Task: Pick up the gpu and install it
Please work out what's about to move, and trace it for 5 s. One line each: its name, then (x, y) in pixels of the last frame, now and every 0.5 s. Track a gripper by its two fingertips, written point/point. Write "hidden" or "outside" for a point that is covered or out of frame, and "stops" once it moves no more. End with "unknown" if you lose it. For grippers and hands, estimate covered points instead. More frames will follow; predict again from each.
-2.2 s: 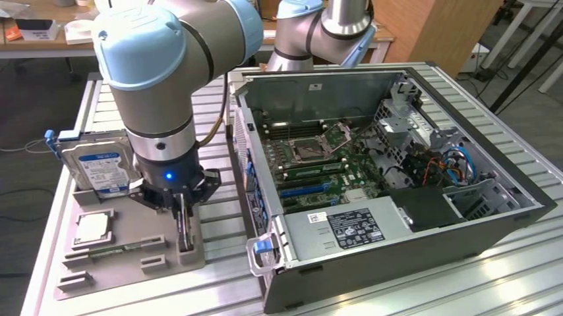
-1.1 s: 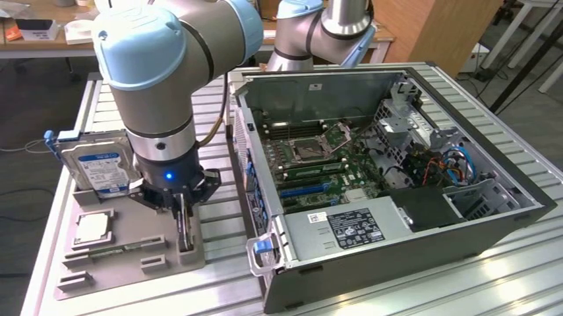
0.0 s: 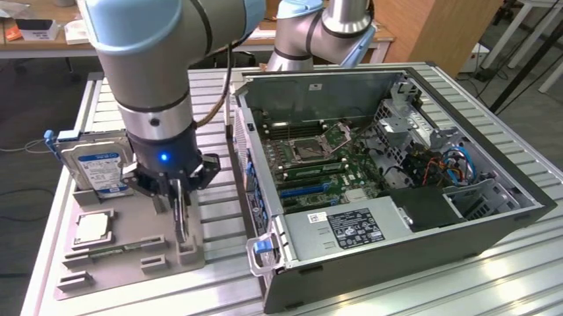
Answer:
graphics card: (178, 197) (175, 189) (173, 180) (171, 171) (168, 160) (166, 147) (167, 139) (171, 133) (185, 131) (200, 129) (214, 127)
gripper: (186, 202)/(174, 204) (184, 194)/(172, 196) (182, 185)/(169, 187) (180, 176)/(167, 178) (178, 166)/(164, 168) (176, 155)/(161, 157) (173, 144)/(158, 146) (179, 141)/(164, 143) (193, 137)/(179, 139) (207, 132)/(192, 134) (218, 130)/(204, 132)

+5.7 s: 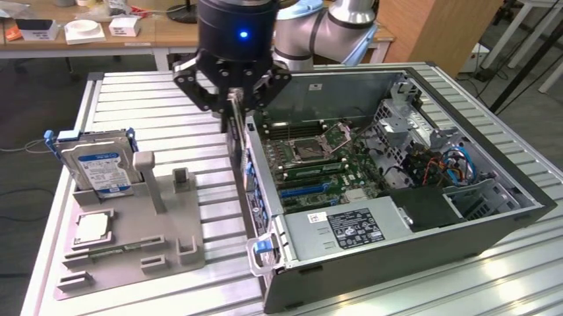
graphics card: (235, 125) (251, 122) (267, 120) (280, 118) (293, 116) (306, 114) (318, 111) (326, 107) (337, 104) (346, 103) (346, 102)
gripper: (237, 128)/(223, 129) (252, 126)/(239, 127) (267, 123)/(254, 124) (281, 121)/(268, 122) (295, 119)/(283, 120) (308, 117)/(296, 117) (317, 113)/(306, 113) (324, 106)/(313, 107) (342, 104)/(332, 104) (345, 102)/(335, 102) (346, 101)/(336, 101)

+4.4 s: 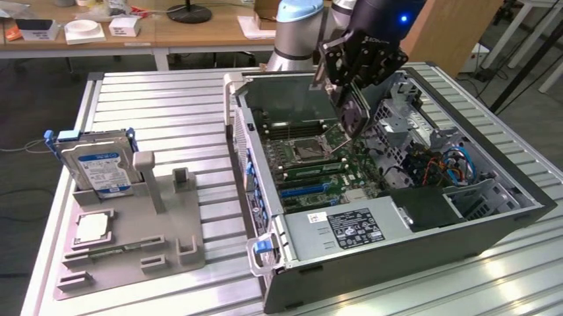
graphics card: (346, 103) (346, 102) (346, 102) (345, 102) (343, 102) (341, 102) (339, 103) (337, 103) (336, 104) stops
gripper: (344, 102)/(334, 102) (346, 101)/(336, 101) (346, 101)/(336, 101) (346, 101)/(336, 101) (346, 102)/(336, 102) (344, 104)/(334, 104) (341, 106)/(332, 107) (339, 109)/(331, 111) (338, 112)/(330, 114) (337, 114)/(330, 117) (337, 116)/(330, 119)

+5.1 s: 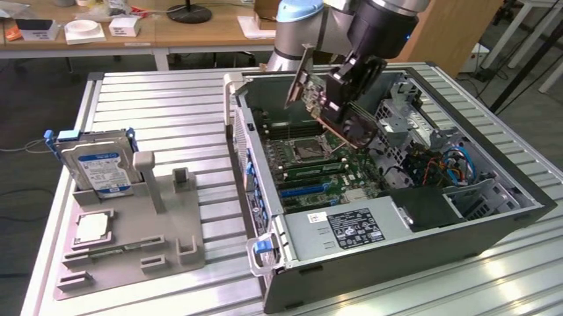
gripper: (337, 116)/(330, 120) (337, 117)/(331, 121) (337, 117)/(332, 122) (337, 117)/(332, 122) (337, 115)/(332, 120) (336, 113)/(331, 118) (338, 112)/(333, 117) (340, 112)/(335, 118) (344, 112)/(339, 118) stops

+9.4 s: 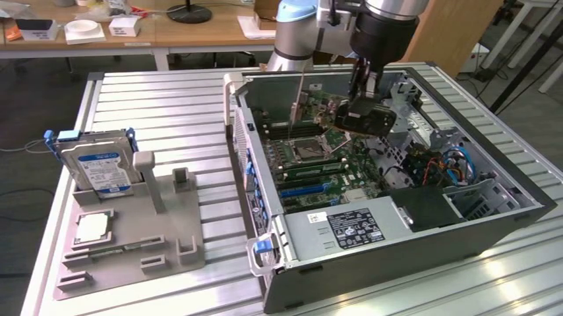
graphics card: (344, 111) (343, 113) (342, 114) (341, 114) (341, 115) (341, 116) (341, 116) (341, 117) (340, 120) (339, 123) (338, 126)
gripper: (347, 117)/(347, 124) (346, 117)/(347, 124) (346, 117)/(347, 124) (345, 117)/(348, 125) (344, 118)/(348, 125) (344, 118)/(348, 126) (344, 118)/(348, 126) (344, 119)/(348, 127) (344, 121)/(348, 129) (343, 124)/(347, 132) (342, 127)/(346, 134)

